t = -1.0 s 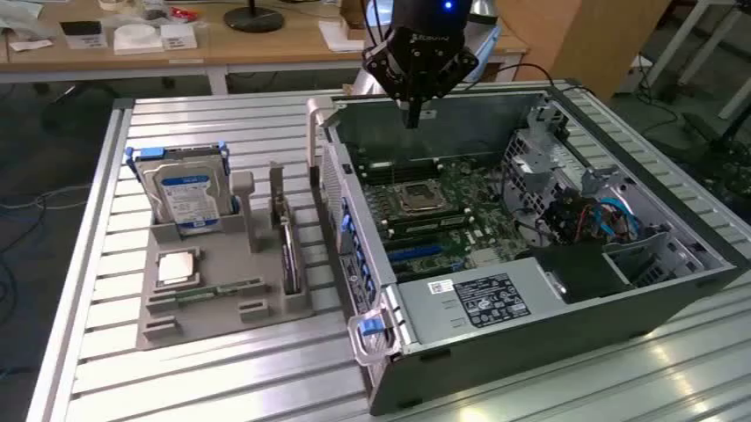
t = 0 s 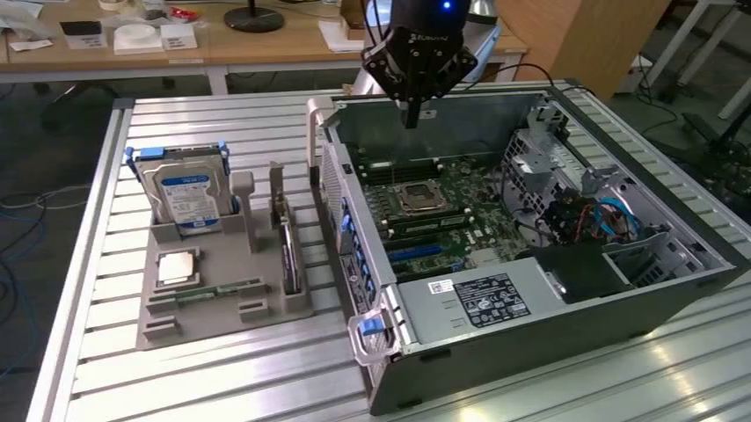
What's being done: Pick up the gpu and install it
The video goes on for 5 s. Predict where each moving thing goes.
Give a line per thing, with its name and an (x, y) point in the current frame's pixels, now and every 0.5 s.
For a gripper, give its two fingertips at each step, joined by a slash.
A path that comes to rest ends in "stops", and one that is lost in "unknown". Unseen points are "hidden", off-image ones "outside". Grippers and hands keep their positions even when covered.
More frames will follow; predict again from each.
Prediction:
gripper: (408, 123)/(407, 123) (405, 123)/(404, 123) (401, 124)/(401, 124) (396, 124)/(395, 124) (389, 125)/(388, 125) (379, 126)/(379, 126) (367, 127)/(367, 127) (357, 128)/(357, 128) (352, 129)/(351, 129) stops

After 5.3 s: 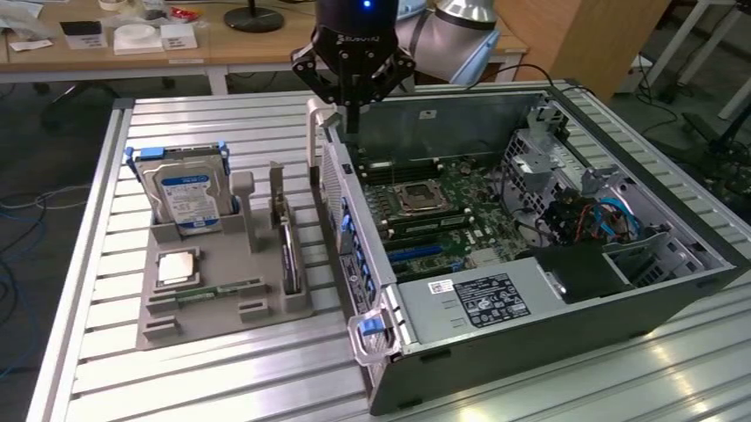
gripper: (350, 129)/(350, 129) (346, 129)/(345, 129) (341, 130)/(340, 130) (340, 130)/(339, 130) (339, 130)/(338, 130) (337, 130)/(336, 130) (336, 130)/(336, 130) (335, 130)/(334, 130) (329, 131)/(329, 131) (321, 132)/(321, 132) (312, 134)/(311, 134)

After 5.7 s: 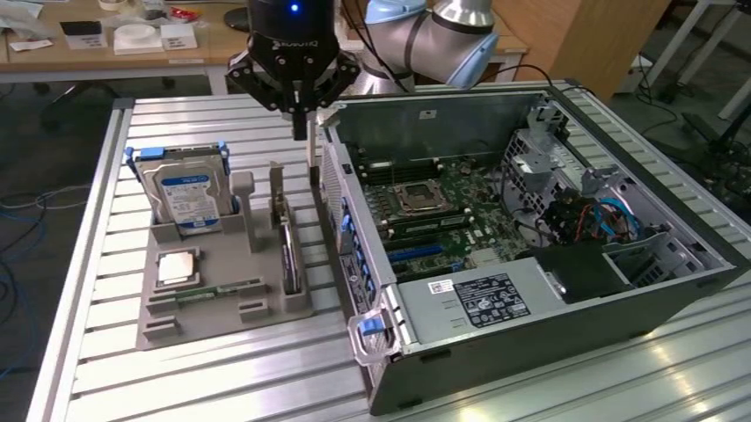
gripper: (300, 136)/(300, 136) (297, 137)/(297, 137) (295, 138)/(294, 138) (294, 141)/(294, 141) (294, 143)/(293, 143) (294, 143)/(293, 143) (295, 146)/(294, 146) (295, 151)/(295, 151) (296, 159)/(296, 159) (296, 165)/(295, 165) (295, 171)/(295, 171)

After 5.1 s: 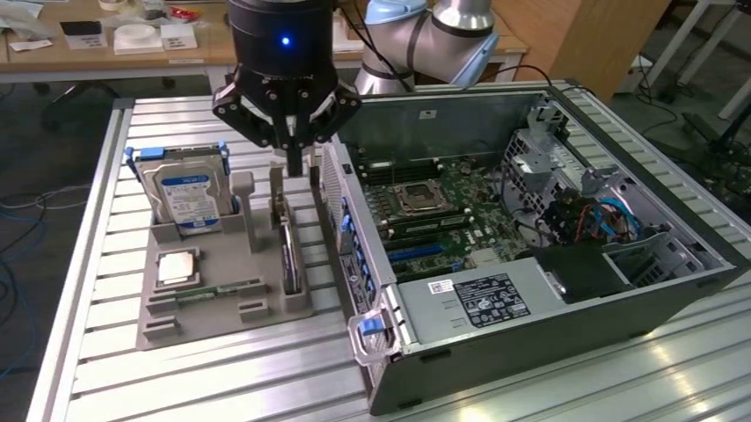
gripper: (295, 172)/(295, 172) (295, 177)/(294, 177) (294, 180)/(294, 180) (293, 181)/(292, 181) (292, 182)/(292, 182) (292, 182)/(292, 182) (292, 182)/(292, 182) (300, 181)/(284, 183) (308, 180)/(276, 183) (308, 181)/(276, 184) (308, 187)/(277, 190)

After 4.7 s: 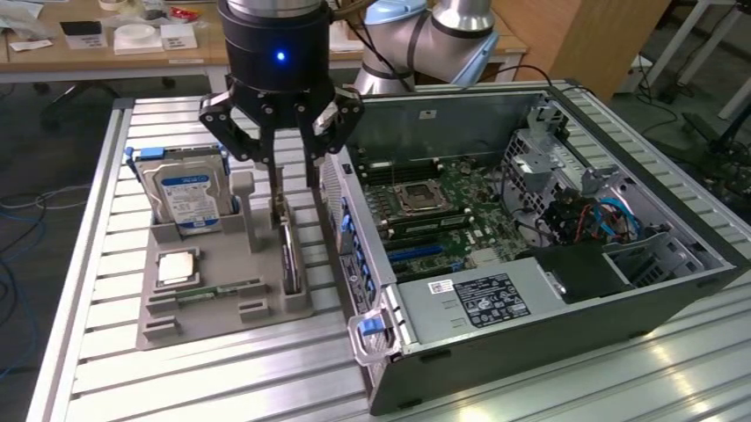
gripper: (308, 183)/(276, 186) (308, 188)/(277, 191) (308, 188)/(277, 191) (308, 188)/(277, 191) (309, 191)/(278, 194) (309, 195)/(278, 198) stops

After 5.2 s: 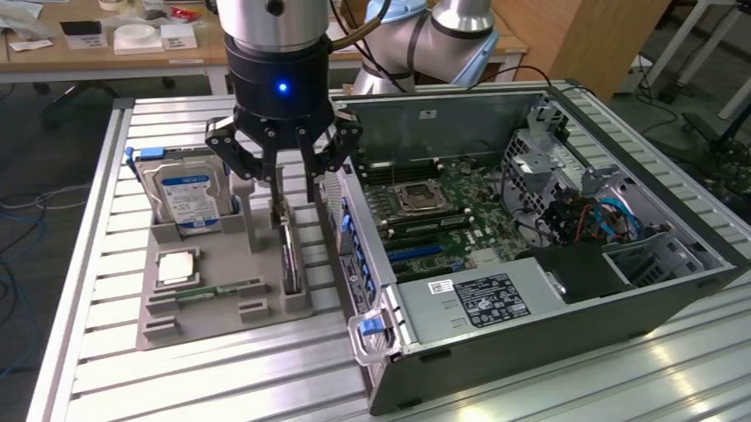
gripper: (309, 198)/(279, 201) (309, 200)/(279, 203) (309, 203)/(279, 206) (309, 206)/(280, 209) (309, 207)/(280, 210) (309, 208)/(280, 211) stops

